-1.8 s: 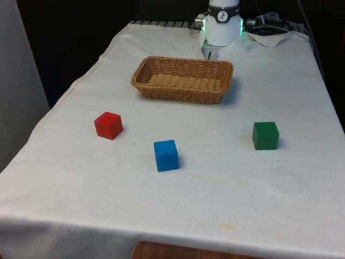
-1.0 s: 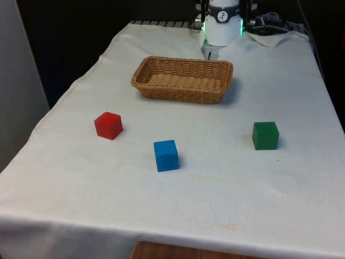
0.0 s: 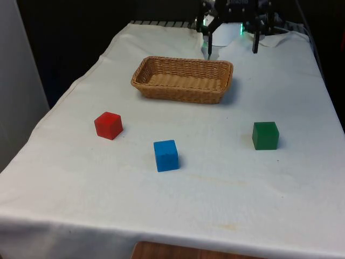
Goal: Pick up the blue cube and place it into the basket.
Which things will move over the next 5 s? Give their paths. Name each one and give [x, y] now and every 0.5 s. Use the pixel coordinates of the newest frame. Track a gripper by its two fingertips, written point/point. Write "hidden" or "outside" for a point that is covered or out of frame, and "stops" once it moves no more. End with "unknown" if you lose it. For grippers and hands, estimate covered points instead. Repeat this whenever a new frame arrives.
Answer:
black two-finger gripper: [210, 54]/[255, 53] [209, 68]/[253, 66] [209, 85]/[252, 81] [192, 103]/[234, 99] [175, 121]/[216, 116] [161, 138]/[202, 132] [150, 147]/[191, 141] [142, 149]/[183, 142] [143, 155]/[183, 148] [147, 162]/[183, 156] [152, 165]/[180, 160]

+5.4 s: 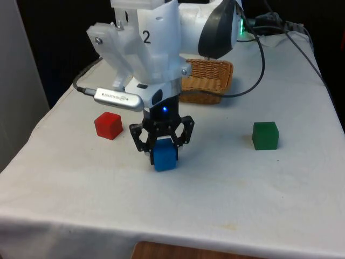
blue cube: [164, 155] [157, 132] [152, 110] [151, 94] [152, 85] [156, 74] [157, 70] [157, 66] [159, 57] [161, 47] [161, 39]
black two-finger gripper: [152, 165]/[177, 160] [145, 142]/[170, 138] [139, 120]/[166, 117] [138, 104]/[165, 101] [140, 94]/[167, 92] [144, 84]/[170, 81] [145, 79]/[171, 77] [145, 75]/[171, 74] [147, 65]/[172, 64] [149, 56]/[174, 54] [151, 47]/[174, 46]

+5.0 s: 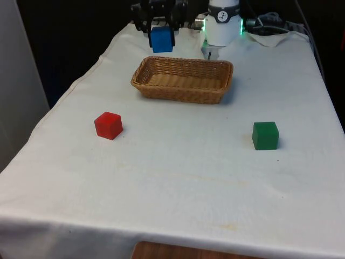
blue cube: [161, 39] [161, 32] [165, 35] [167, 48] [167, 60] [168, 67] [169, 74] stops
black two-finger gripper: [151, 47]/[174, 46] [151, 40]/[173, 38] [155, 42]/[176, 41] [158, 54]/[178, 53] [158, 66]/[177, 65] [159, 73]/[178, 72] [160, 79]/[179, 80] [160, 75]/[183, 75] [161, 68]/[188, 68] [160, 61]/[191, 60] [157, 55]/[190, 53]

